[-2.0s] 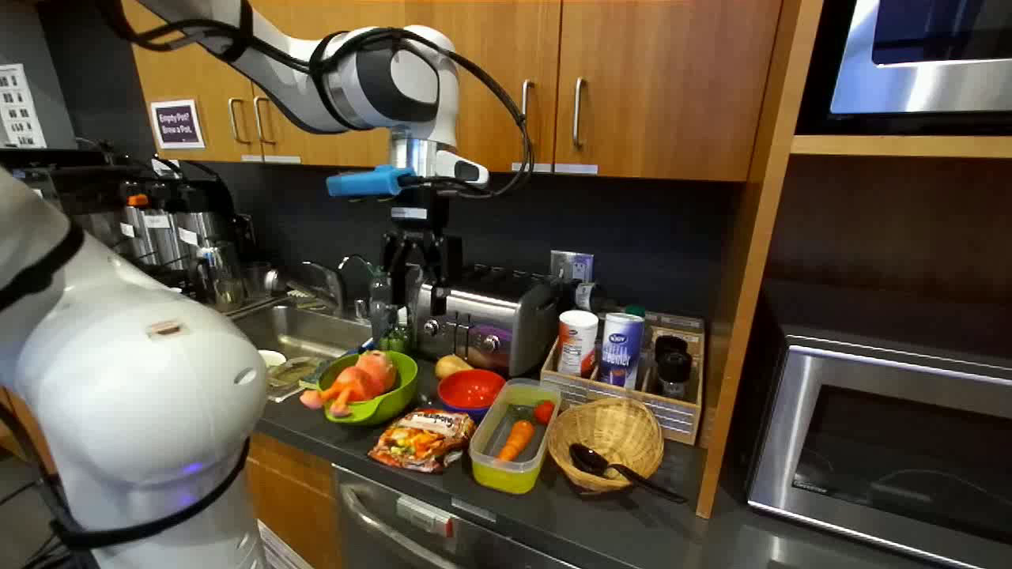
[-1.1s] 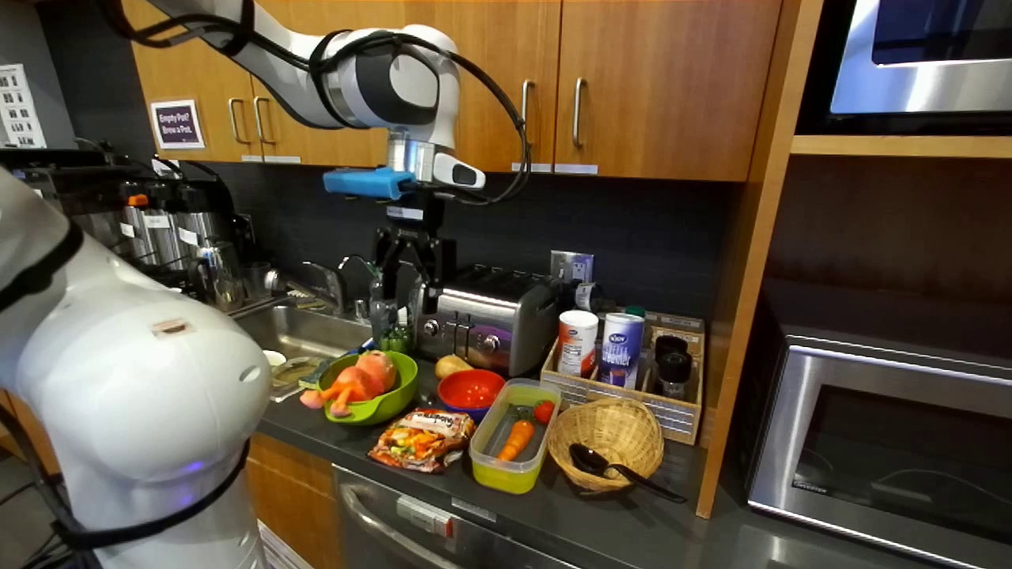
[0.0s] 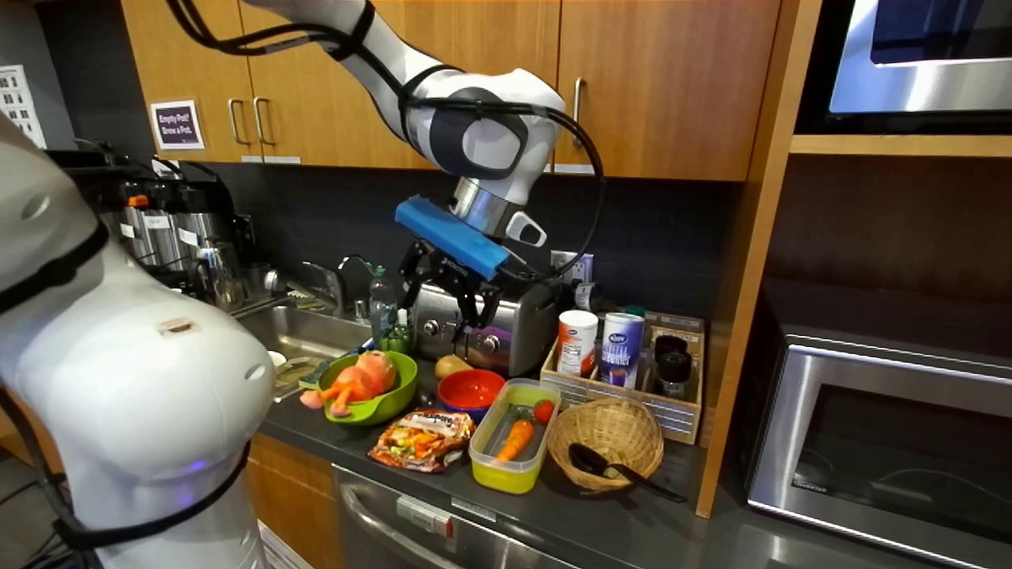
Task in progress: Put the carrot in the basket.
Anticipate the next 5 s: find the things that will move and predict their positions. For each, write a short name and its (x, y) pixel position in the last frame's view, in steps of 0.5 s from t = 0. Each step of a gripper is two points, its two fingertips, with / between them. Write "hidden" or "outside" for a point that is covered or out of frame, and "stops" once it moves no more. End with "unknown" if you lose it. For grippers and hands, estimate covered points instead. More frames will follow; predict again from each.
gripper: (455, 341)/(409, 309) (480, 345)/(435, 314) (518, 337)/(473, 309) (547, 336)/(500, 317) (533, 337)/(488, 323) (525, 349)/(483, 331) (526, 350)/(483, 332) (536, 373)/(493, 355) (546, 403)/(503, 381) (547, 423)/(505, 399) (549, 429)/(507, 406)

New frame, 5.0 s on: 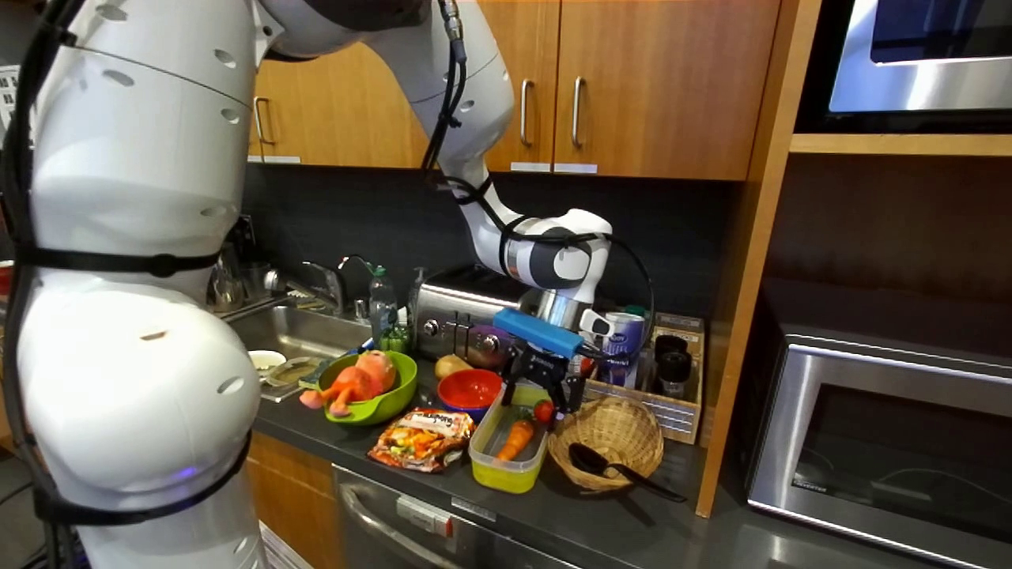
gripper: (549, 429)/(507, 406) (542, 430)/(504, 409) (532, 429)/(508, 416) (546, 426)/(504, 403) (541, 421)/(500, 400) (528, 420)/(487, 400) (525, 421)/(484, 401) (517, 423)/(488, 409) (504, 420)/(499, 418) (514, 425)/(492, 414) (515, 425)/(493, 414)

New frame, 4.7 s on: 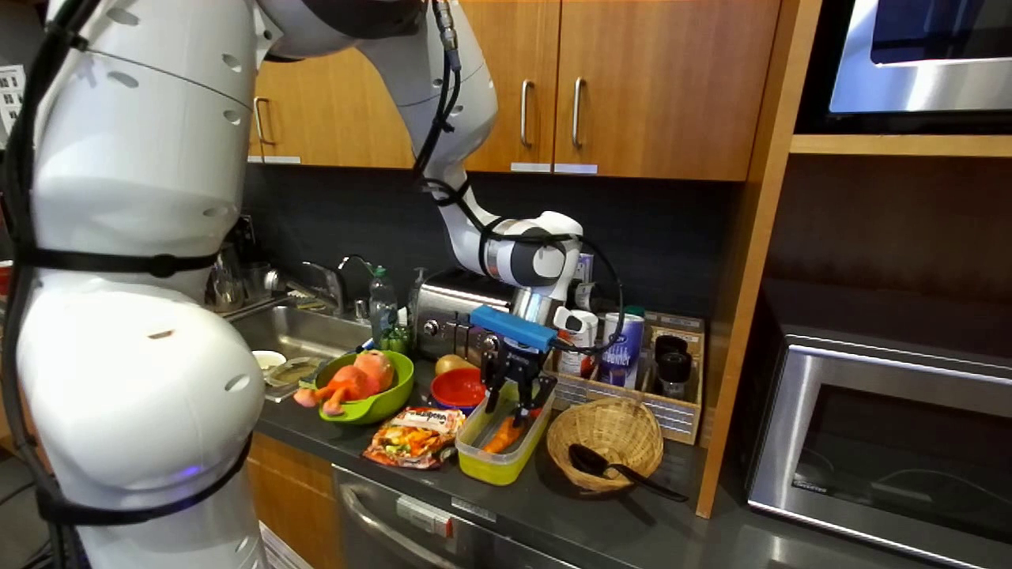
gripper: (516, 425)/(491, 412) (516, 426)/(494, 414) (524, 430)/(493, 414) (532, 434)/(500, 416) (536, 434)/(504, 415) (529, 434)/(505, 420) (526, 434)/(500, 419) (525, 435)/(499, 420) (527, 437)/(500, 421) (530, 438)/(503, 423) (525, 439)/(506, 428)

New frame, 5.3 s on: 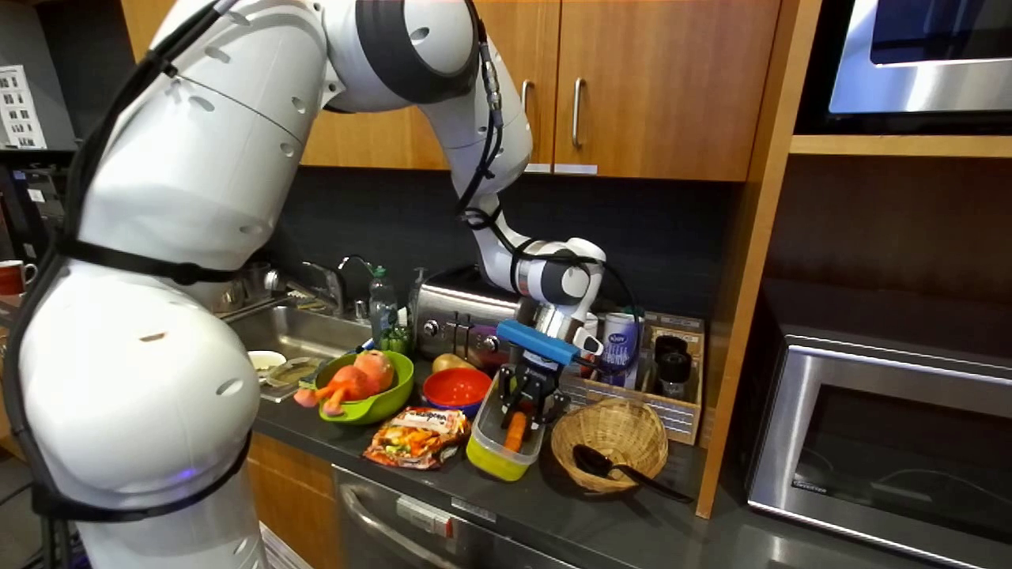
gripper: (524, 439)/(506, 428) (526, 431)/(509, 422) (531, 424)/(514, 415) (533, 417)/(516, 408) (527, 412)/(510, 403) (520, 405)/(503, 396) (515, 405)/(498, 395) (520, 411)/(488, 393) (514, 415)/(489, 400) (520, 423)/(490, 407) (530, 430)/(500, 413)

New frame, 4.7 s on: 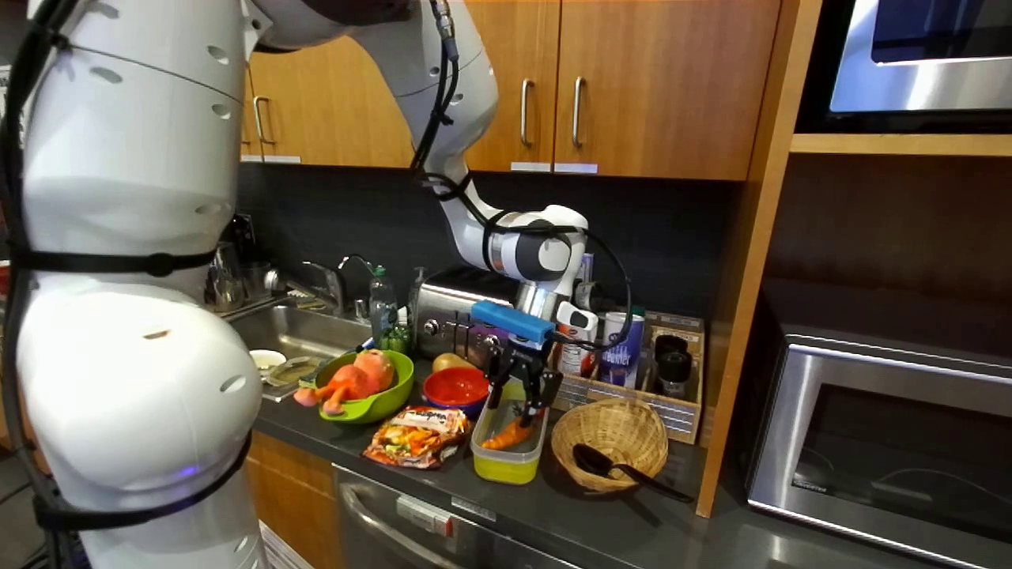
orange toy carrot: (512, 433) (512, 433) (512, 434) (512, 434) (512, 435) (512, 434) (508, 416) (503, 401) (502, 396) (511, 388) (539, 384)
red toy strawberry: (534, 405) (533, 406) (532, 407) (532, 407) (531, 408) (531, 408) (532, 405) (533, 405) (533, 404) (520, 402) (513, 401)
gripper: (524, 426)/(494, 409) (533, 432)/(502, 415) (534, 437)/(504, 420) (534, 441)/(504, 423) (525, 442)/(509, 432) (527, 440)/(511, 431) (522, 422)/(506, 413) (519, 404)/(502, 395) (517, 403)/(500, 393) (527, 394)/(511, 383) (560, 388)/(544, 375)

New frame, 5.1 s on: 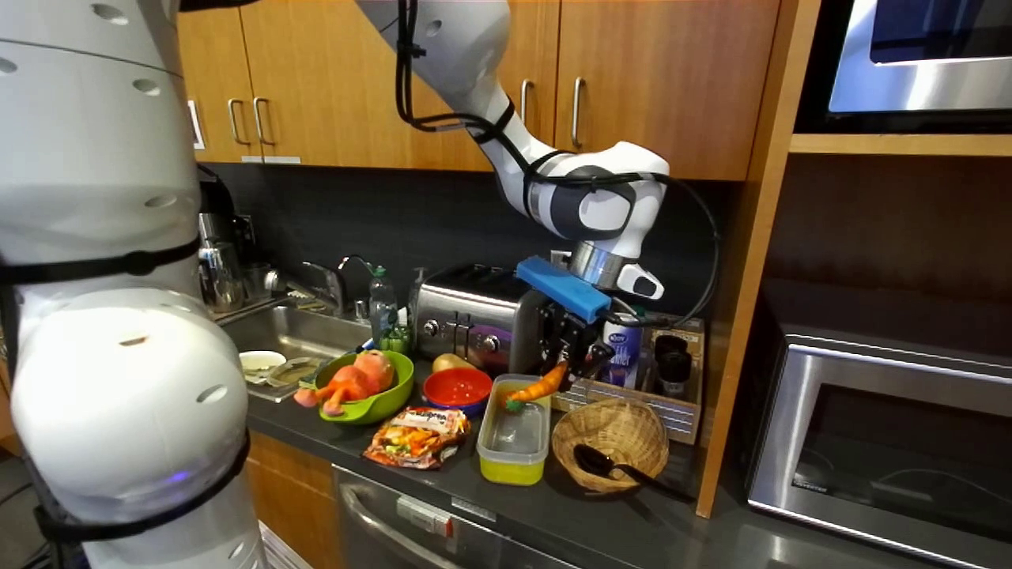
orange toy carrot: (542, 384) (560, 399) (577, 414) (582, 430) (583, 435) (581, 440) (588, 445) (595, 449) (601, 454) stops
gripper: (563, 389)/(547, 376) (580, 411)/(564, 397) (590, 421)/(573, 407) (594, 438)/(575, 423) (593, 443)/(573, 429) (588, 448)/(568, 434) (589, 448)/(566, 432) (604, 451)/(559, 418) (606, 446)/(559, 412) (602, 426)/(553, 398) (588, 422)/(538, 397)

